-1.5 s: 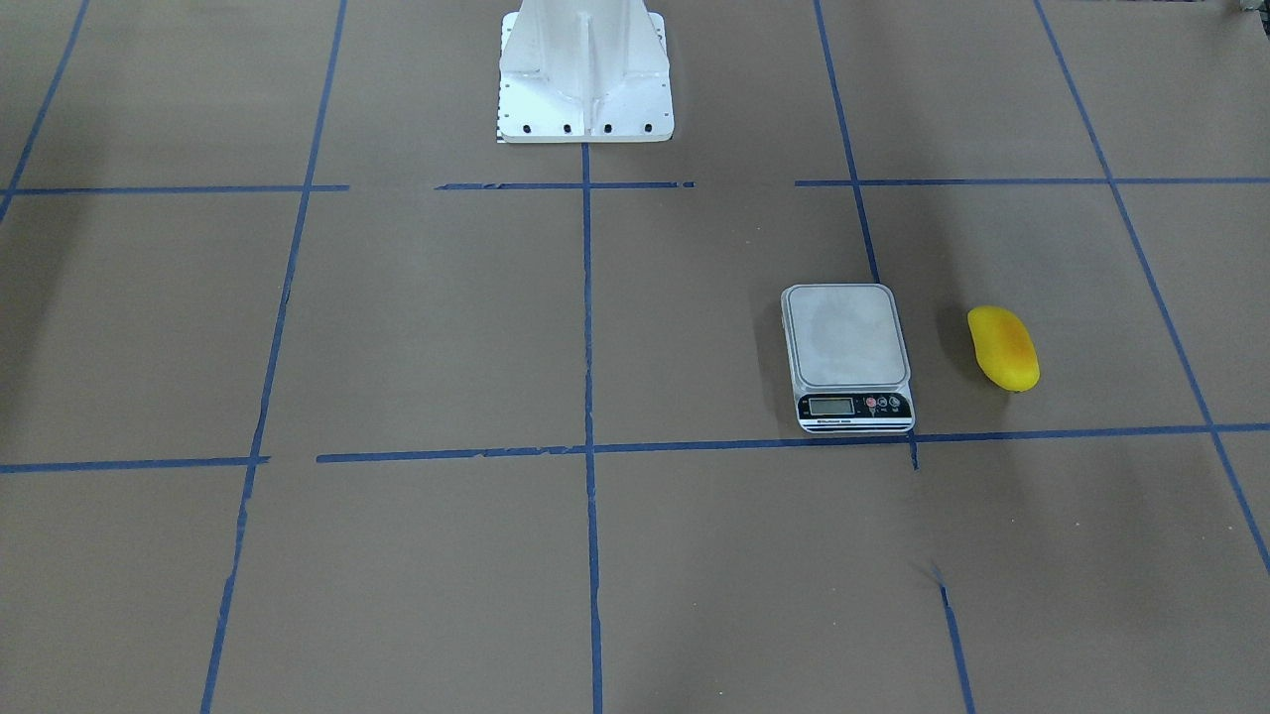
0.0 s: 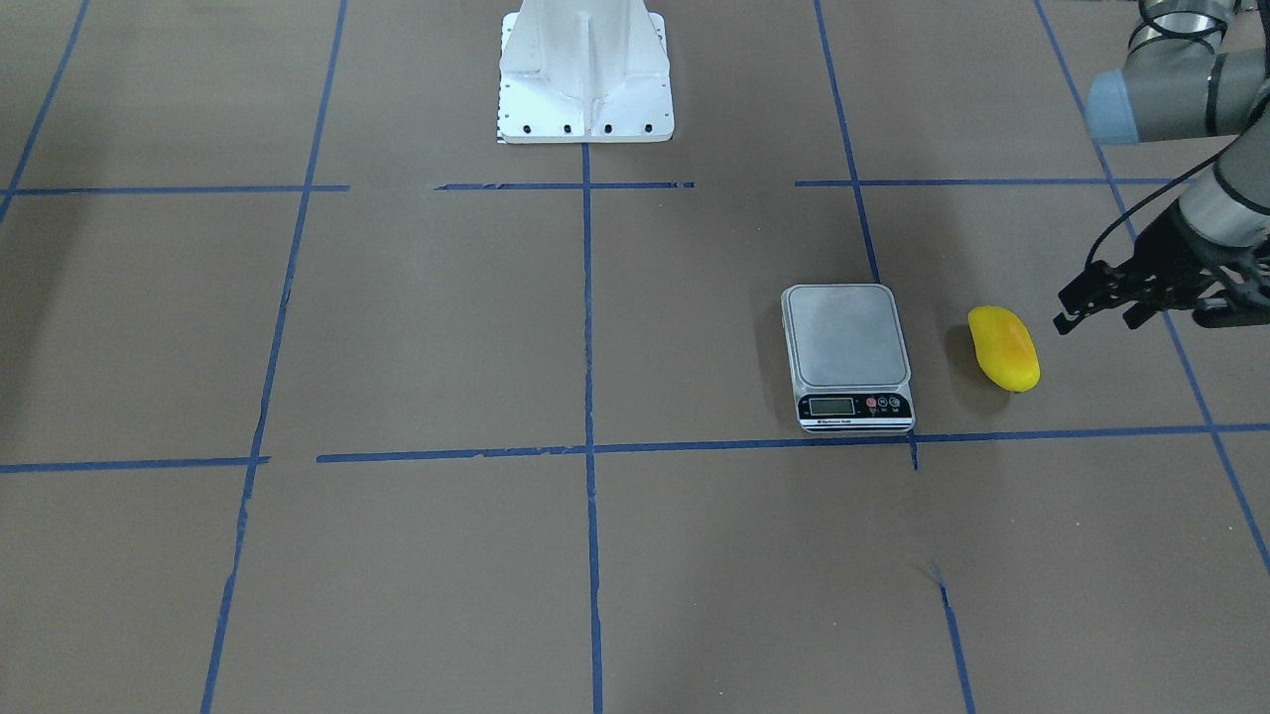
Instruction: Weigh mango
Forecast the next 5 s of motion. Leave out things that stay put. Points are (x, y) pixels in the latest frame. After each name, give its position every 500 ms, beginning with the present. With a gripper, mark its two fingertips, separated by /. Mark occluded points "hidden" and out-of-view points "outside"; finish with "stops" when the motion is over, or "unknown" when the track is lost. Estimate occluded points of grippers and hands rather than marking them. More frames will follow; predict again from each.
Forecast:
yellow mango: (1004, 347) (1004, 347) (1004, 347) (1005, 343) (1029, 319) (1089, 283) (1018, 296) (927, 318) (876, 330) stops
robot's left gripper: (1124, 325)/(1060, 329) (1057, 339)/(994, 342) (1033, 344)/(971, 346) (1016, 346)/(958, 346) (1028, 319)/(987, 317) (1096, 284)/(1051, 283) (1053, 293)/(1006, 294) (913, 317)/(869, 320) (878, 328)/(837, 330) (881, 327)/(830, 329) (968, 316)/(894, 313)

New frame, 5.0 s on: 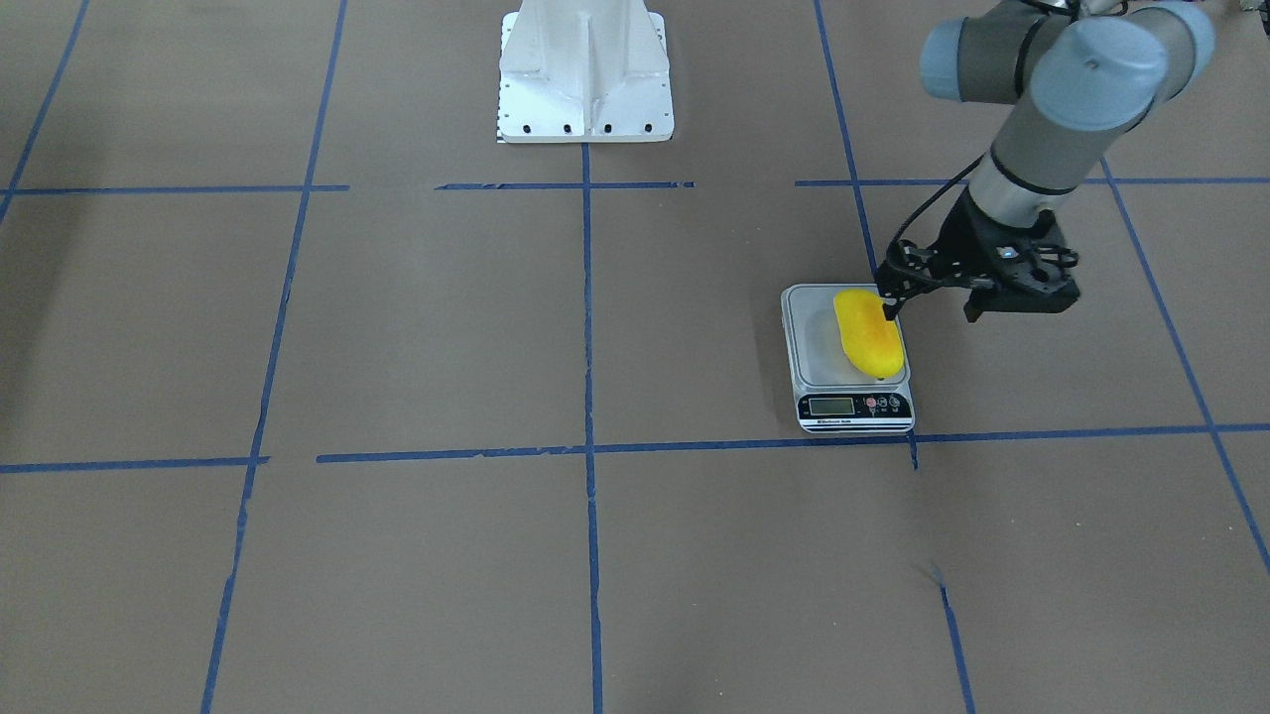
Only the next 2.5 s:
robot's left gripper: (960, 316)/(886, 313) (1212, 317)/(1121, 307) outside outside stops

